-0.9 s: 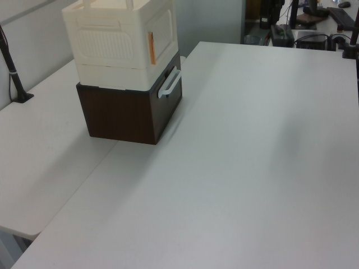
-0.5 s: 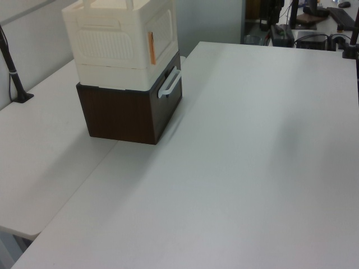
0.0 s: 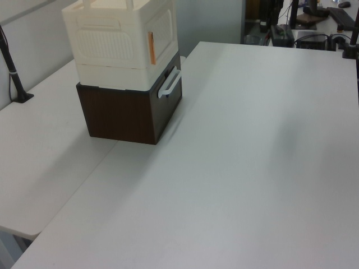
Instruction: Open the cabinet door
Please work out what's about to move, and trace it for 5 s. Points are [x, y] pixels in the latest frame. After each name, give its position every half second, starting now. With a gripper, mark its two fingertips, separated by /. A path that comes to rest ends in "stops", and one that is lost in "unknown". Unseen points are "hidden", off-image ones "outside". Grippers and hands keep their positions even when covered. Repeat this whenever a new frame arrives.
gripper: [274, 25]/[264, 33] [274, 25]/[264, 33] [273, 28]/[263, 37] [272, 29]/[263, 37] [272, 29]/[263, 37] [272, 29]/[263, 37] [261, 41]/[252, 50] [229, 38]/[220, 47] [192, 36]/[182, 43] [171, 35]/[162, 43] [159, 41]/[153, 50]

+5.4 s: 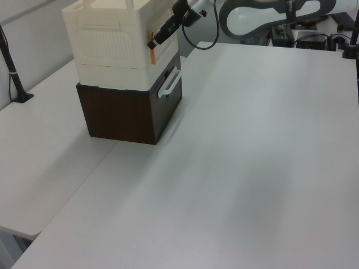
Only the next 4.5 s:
cream cabinet door with orange handle: [161, 34] [160, 34] [159, 34] [159, 34] [162, 35] [174, 35] [191, 31] [204, 26] [207, 22] [208, 19]
gripper: [156, 39]/[149, 47] [154, 37]/[147, 45] [150, 40]/[147, 44] [149, 42]/[147, 43] [155, 43]/[153, 44] [180, 42]/[178, 44] [219, 40]/[217, 46] [259, 25]/[257, 33] [282, 16]/[278, 23] [283, 18]/[275, 27]

